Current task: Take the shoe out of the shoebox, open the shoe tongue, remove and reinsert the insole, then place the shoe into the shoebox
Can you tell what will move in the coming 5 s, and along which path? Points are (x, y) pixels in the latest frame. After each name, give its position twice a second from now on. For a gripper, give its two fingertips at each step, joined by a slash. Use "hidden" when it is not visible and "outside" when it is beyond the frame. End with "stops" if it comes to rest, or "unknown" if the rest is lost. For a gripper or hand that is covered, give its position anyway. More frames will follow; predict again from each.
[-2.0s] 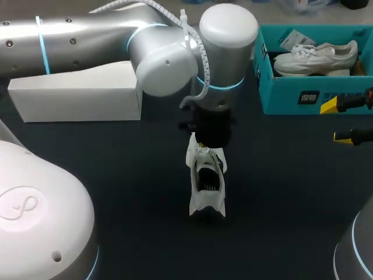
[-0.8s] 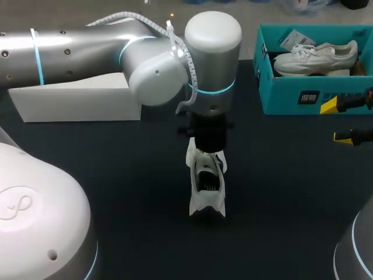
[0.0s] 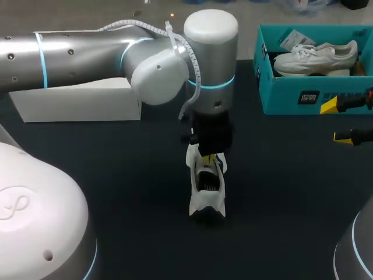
white sneaker with black logo: (206, 176) (206, 176) (206, 176) (206, 176) (206, 176) (206, 176) (206, 176) (206, 176) (207, 176) (198, 162) (190, 142)
robot's left gripper: (208, 160)/(208, 160) (207, 145)/(207, 145) (211, 146)/(210, 147) (211, 149)/(211, 150) (214, 168)/(214, 171) (218, 179)/(217, 204) (211, 186)/(208, 214) (204, 191)/(203, 216) (207, 197)/(207, 215) (206, 197)/(207, 202) (209, 176)/(209, 181)

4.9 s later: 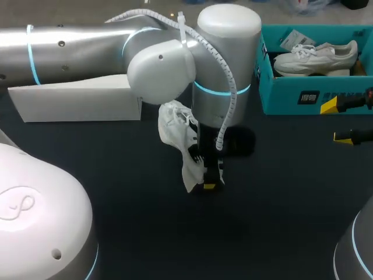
white sneaker with black logo: (191, 147) (184, 120) (184, 117) (173, 115) (121, 97) (73, 83) (56, 73) (46, 64) (37, 54) (16, 41) (24, 40)
robot's left gripper: (208, 182)/(208, 187) (198, 157)/(198, 162) (200, 155)/(200, 159) (185, 150)/(185, 154) (126, 130)/(126, 134) (68, 109)/(66, 112) (25, 86)/(22, 88) (17, 77)/(13, 79) (17, 76)/(12, 78) outside outside

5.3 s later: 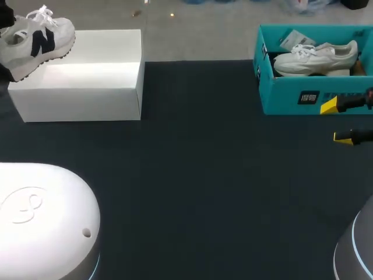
white sneaker with black logo: (33, 47) (47, 51) (44, 36) (34, 49) (45, 42) (58, 45) (66, 57) (73, 68) (78, 79) (79, 90) (79, 93)
robot's left gripper: outside outside outside outside outside (10, 37)/(6, 35) (20, 49)/(16, 48) (29, 67)/(25, 66) (36, 80)/(32, 79) (39, 93)/(34, 92) (48, 85)/(28, 80)

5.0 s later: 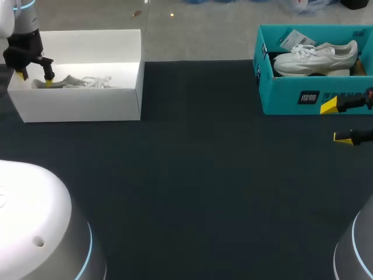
robot's left gripper: (48, 85)/(28, 80) (47, 58)/(21, 57) (36, 44)/(8, 45) stops
robot's right gripper: (321, 112)/(333, 136) (321, 112)/(333, 136) (328, 101)/(346, 118) (331, 74)/(358, 80) (329, 51)/(360, 58) (321, 36)/(350, 45) (327, 33)/(357, 41) (329, 38)/(357, 43) (337, 39)/(363, 44) (345, 41)/(369, 49) (346, 50)/(370, 57)

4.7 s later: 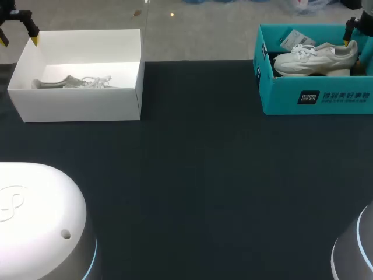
white sneaker: (316, 61) (316, 61) (317, 62) (324, 62) (338, 41) (344, 32) (344, 32) (326, 50) (297, 86) (267, 123) (248, 155)
robot's right gripper: (348, 46)/(372, 54) (345, 56)/(367, 62) (352, 64)/(358, 66) (360, 57)/(362, 57) outside outside outside (370, 39)/(372, 39) (342, 64)/(346, 65) (317, 106)/(321, 107) (293, 141)/(296, 142)

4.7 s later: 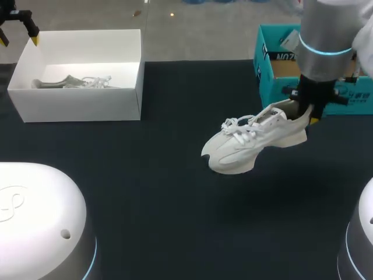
white sneaker: (255, 138) (244, 167) (232, 196) (225, 213) stops
robot's right gripper: (307, 120)/(310, 120) (287, 154)/(291, 154) (275, 178)/(278, 178) (268, 192)/(271, 193) (253, 172)/(274, 175) (262, 135)/(296, 143) (287, 125)/(320, 119) (287, 132)/(311, 115) (313, 147)/(319, 123) (321, 158)/(311, 131) (334, 171)/(322, 142)

